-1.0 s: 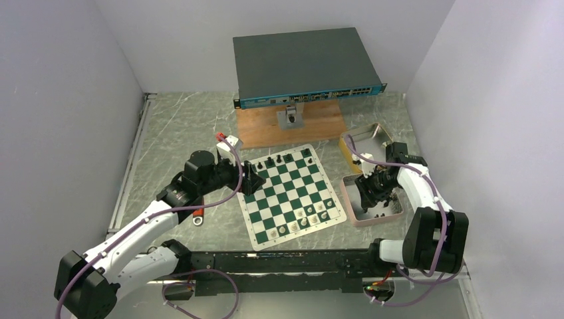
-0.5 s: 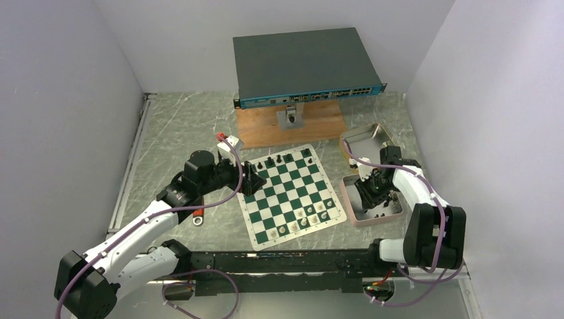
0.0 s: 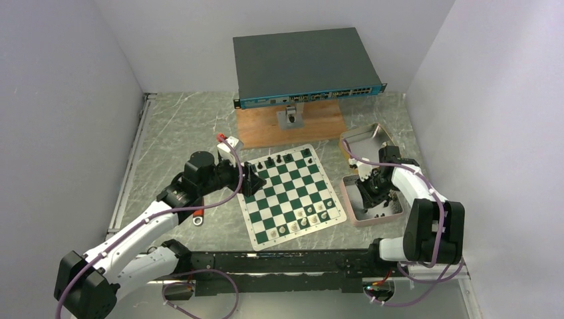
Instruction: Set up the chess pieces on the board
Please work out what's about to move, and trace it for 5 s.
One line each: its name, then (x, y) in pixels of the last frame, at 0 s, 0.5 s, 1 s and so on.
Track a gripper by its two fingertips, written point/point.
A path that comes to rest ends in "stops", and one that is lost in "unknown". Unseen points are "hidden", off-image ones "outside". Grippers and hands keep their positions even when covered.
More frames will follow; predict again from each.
robot's left gripper: (248, 170)/(266, 181) (247, 169)/(265, 180) (246, 169)/(264, 180) (242, 168)/(261, 179) (225, 163)/(248, 172) (211, 163)/(236, 170) stops
robot's right gripper: (365, 207)/(367, 206) (368, 205)/(368, 204) (373, 193)/(373, 192) (344, 174)/(344, 172) (298, 163)/(298, 162) (270, 166)/(270, 165) (262, 172)/(262, 171) (262, 174)/(262, 173) stops

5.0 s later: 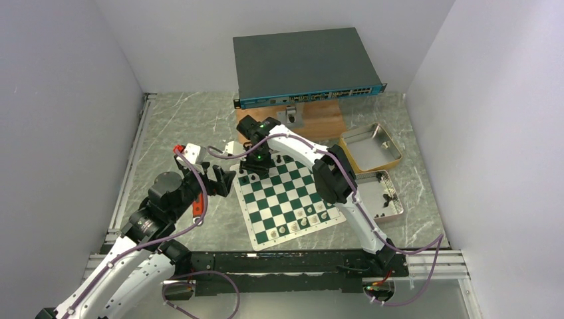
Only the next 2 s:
robot's left gripper: (210, 163)/(235, 171) (214, 163)/(237, 173) (220, 162)/(242, 174) (213, 159)/(237, 168) (203, 151)/(230, 159)
robot's right gripper: (261, 177)/(261, 171) (263, 178)/(264, 167) (297, 191)/(295, 175) (361, 157)/(385, 141) (372, 147)/(400, 142)

